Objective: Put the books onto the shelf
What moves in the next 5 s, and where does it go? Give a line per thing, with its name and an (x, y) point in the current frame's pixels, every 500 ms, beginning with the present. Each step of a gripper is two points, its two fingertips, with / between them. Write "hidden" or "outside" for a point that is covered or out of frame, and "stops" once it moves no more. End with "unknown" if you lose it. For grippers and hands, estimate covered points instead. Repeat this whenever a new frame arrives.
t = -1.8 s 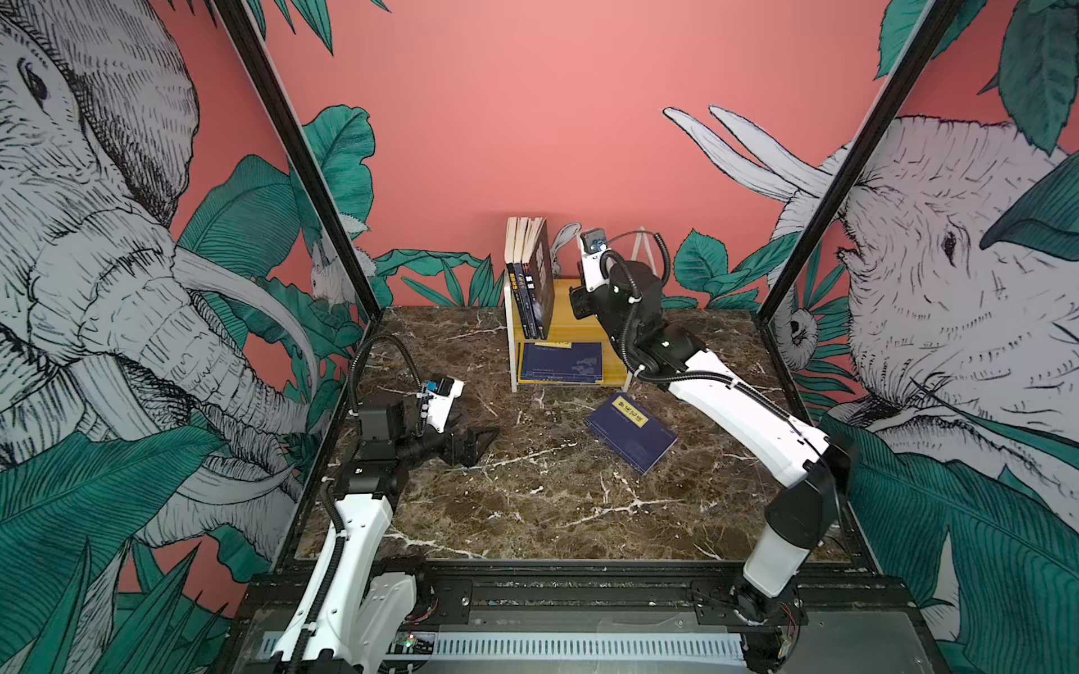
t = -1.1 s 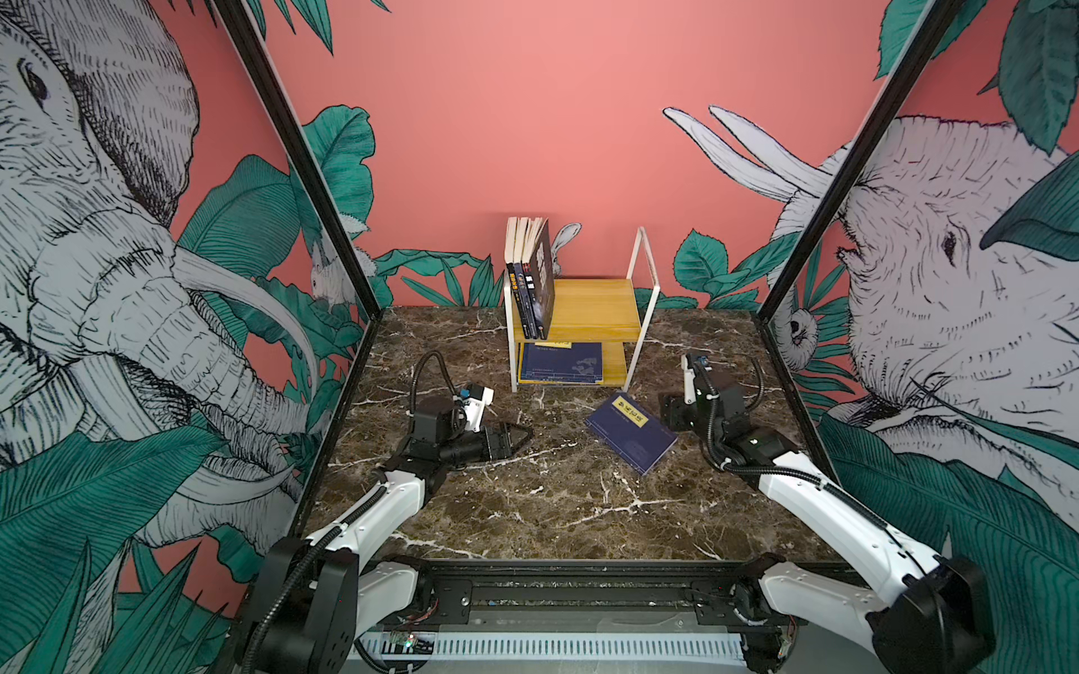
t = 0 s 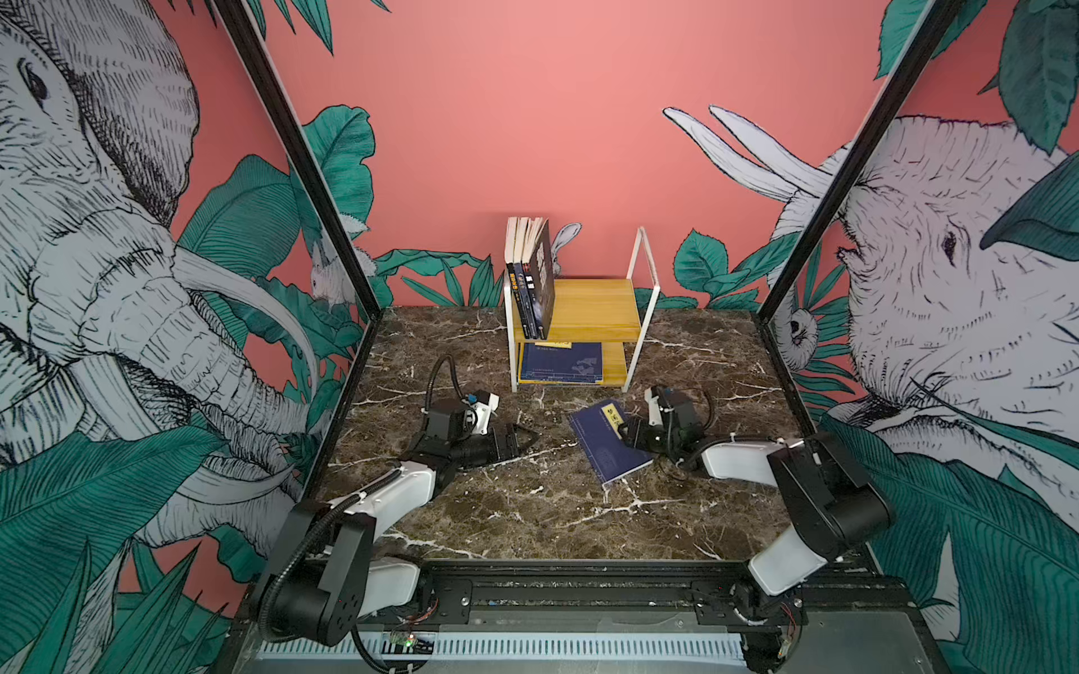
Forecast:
navy book with yellow label: (610, 441) (582, 445) (575, 445) (568, 445) (546, 453) (545, 453) (547, 444) (550, 430) (550, 428) (540, 427) (517, 414)
left gripper: (538, 435)/(526, 448) (548, 431)/(539, 445) (558, 426)/(550, 438) (553, 426)/(546, 438) (553, 429)/(545, 440) (528, 439)/(521, 448) (528, 429)/(522, 438) (527, 409)/(520, 419) (526, 396)/(519, 406) (511, 394)/(504, 403) (485, 389)/(479, 399)
right gripper: (622, 440)/(619, 426) (595, 450)/(590, 436) (588, 445)/(583, 430) (585, 445)/(580, 430) (570, 450)/(565, 437) (568, 451)/(563, 439) (567, 441)/(562, 430) (572, 425)/(569, 415) (575, 420)/(572, 409) (558, 423)/(558, 413) (509, 430)/(516, 419)

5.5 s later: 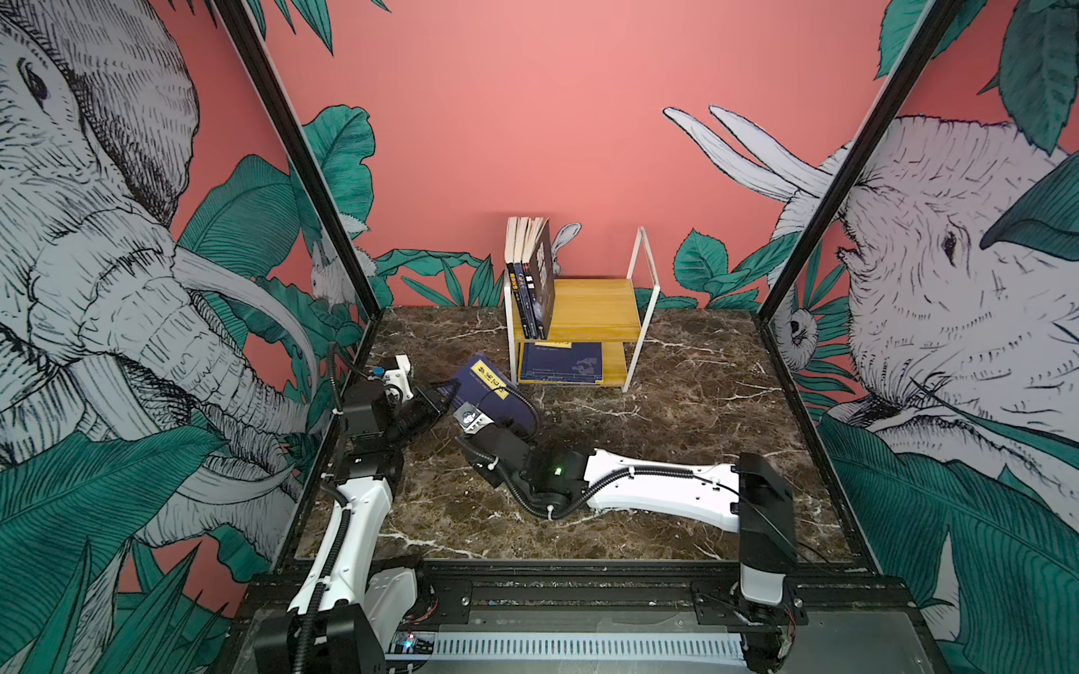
navy book with yellow label: (494, 401) (497, 403) (510, 412) (559, 369) (579, 308) (566, 272) (565, 276) (568, 285) (560, 280) (575, 286) (593, 325)
left gripper: (459, 384)/(454, 394) (457, 384)/(451, 397) (455, 383)/(444, 409) (458, 388)/(449, 417) (463, 399)/(455, 428) (471, 404)/(462, 433) stops
right gripper: (460, 436)/(474, 425) (433, 431)/(450, 420) (473, 428)/(485, 421) (561, 402)/(570, 399) (576, 351)/(586, 349) (561, 315)/(569, 315) (557, 318)/(566, 318) (553, 325)/(563, 325) (550, 325)/(560, 324) (536, 327)/(553, 320) (577, 349)/(590, 337)

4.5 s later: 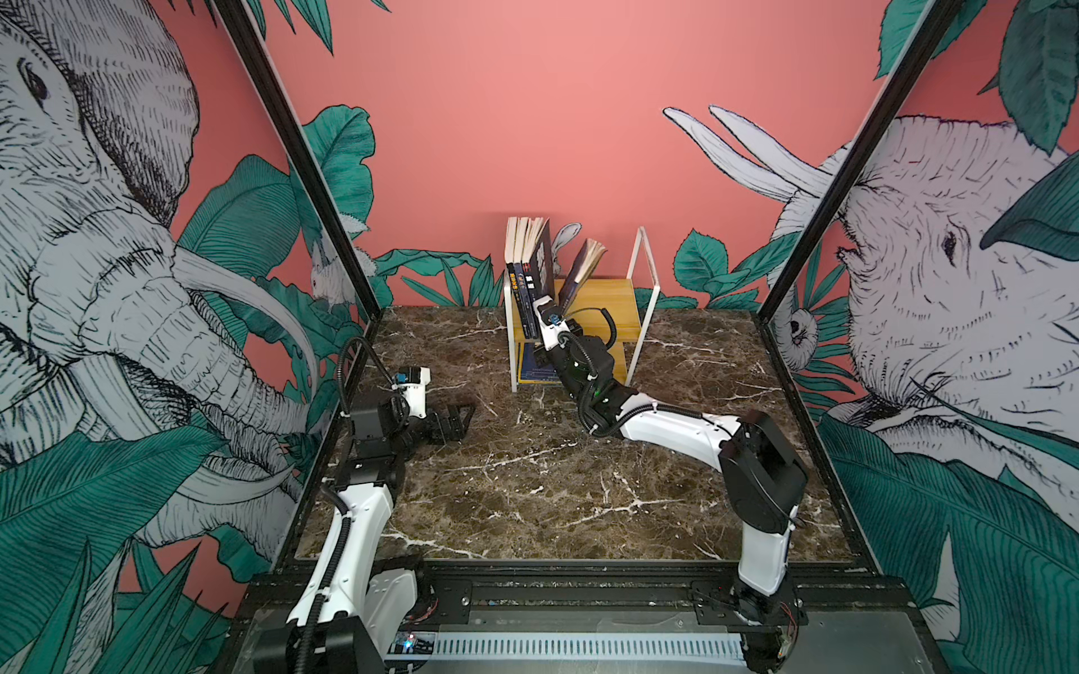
navy book with yellow label: (575, 286) (593, 325) (593, 325) (593, 325) (595, 316) (608, 304) (583, 273) (553, 281) stops
right gripper: (536, 327)/(553, 320) (577, 349)/(590, 337) (614, 381)/(615, 359) (609, 367)/(614, 349) (617, 350)/(622, 336) (622, 328)/(628, 313) (572, 302)/(578, 285) (534, 283)/(543, 263) (519, 297)/(528, 276) (515, 303)/(523, 283) (535, 317)/(539, 295)

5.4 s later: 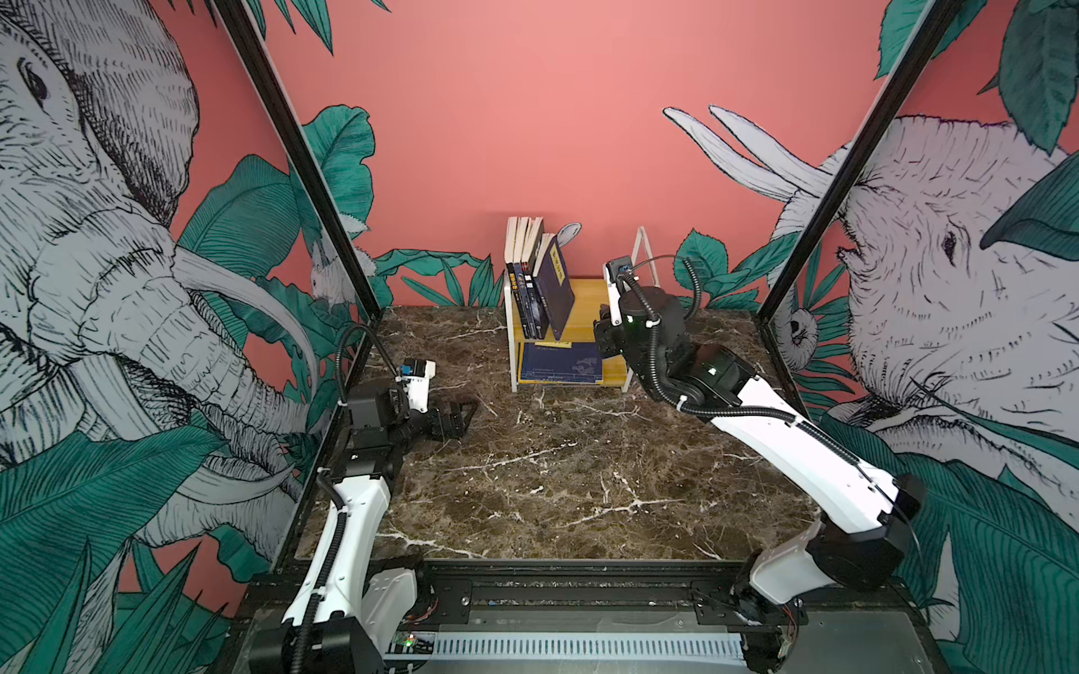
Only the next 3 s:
right gripper: (597, 340)/(599, 317) (663, 391)/(663, 369) (688, 447)/(690, 426) (686, 450)/(686, 431) (693, 441)/(691, 419) (694, 436)/(693, 415) (698, 430)/(700, 408)

